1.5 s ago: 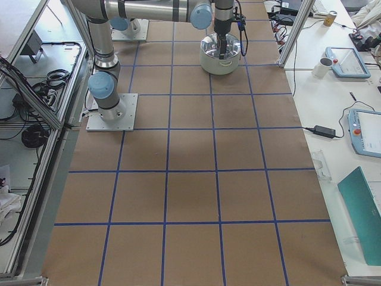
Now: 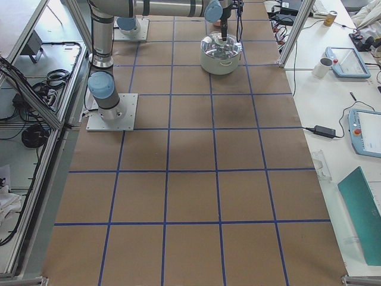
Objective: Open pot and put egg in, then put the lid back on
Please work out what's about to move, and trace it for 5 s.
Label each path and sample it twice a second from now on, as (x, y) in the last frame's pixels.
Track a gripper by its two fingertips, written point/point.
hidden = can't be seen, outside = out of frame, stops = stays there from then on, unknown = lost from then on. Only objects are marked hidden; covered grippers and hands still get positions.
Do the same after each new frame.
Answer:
glass pot lid: (221, 46) (221, 46) (221, 46) (221, 46) (220, 45) (220, 44) (220, 42) (221, 48) (220, 55) (220, 64) (219, 73)
robot's left gripper: outside (227, 3)/(229, 11) (221, 10)/(224, 15) (219, 13)/(221, 19) (218, 14)/(220, 21) (218, 16)/(220, 22) (219, 17)/(220, 23) (219, 19)/(220, 23) (221, 12)/(222, 15) (221, 9)/(223, 13) (221, 22)/(224, 25)
robot's right gripper: (225, 30)/(225, 41) (227, 34)/(226, 45) (227, 34)/(225, 45) (225, 35)/(224, 46) (224, 38)/(223, 45) (222, 35)/(222, 41) (222, 33)/(222, 39) (223, 37)/(223, 44) (224, 51)/(224, 59) (223, 63)/(223, 71) (221, 65)/(222, 73)

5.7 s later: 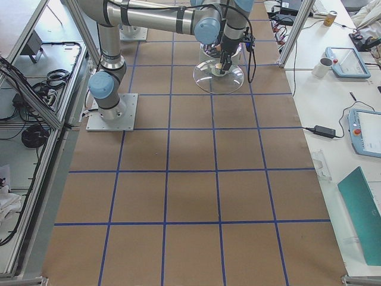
glass pot lid: (218, 76) (218, 77) (218, 70) (218, 62) (219, 54) (221, 46) stops
robot's left gripper: (221, 47)/(223, 51) (221, 51)/(223, 54) (220, 42)/(225, 49) (211, 18)/(215, 25) outside/(207, 2) outside stops
robot's right gripper: (221, 67)/(222, 74) (221, 67)/(222, 74) (220, 67)/(221, 74) (219, 57)/(221, 63) (221, 44)/(223, 50) (223, 36)/(224, 42) stops

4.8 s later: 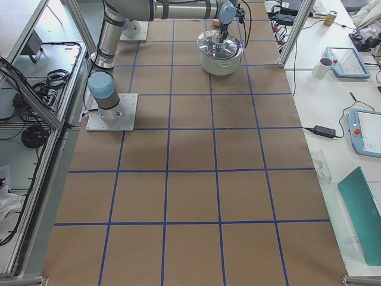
robot's right gripper: (221, 36)/(221, 42) (222, 35)/(223, 41) (222, 36)/(223, 41) (223, 36)/(224, 42) (224, 36)/(225, 42) (225, 37)/(226, 43) (225, 37)/(226, 43) (224, 32)/(226, 42) (221, 30)/(223, 41) (220, 41)/(221, 52) (218, 41)/(218, 53)

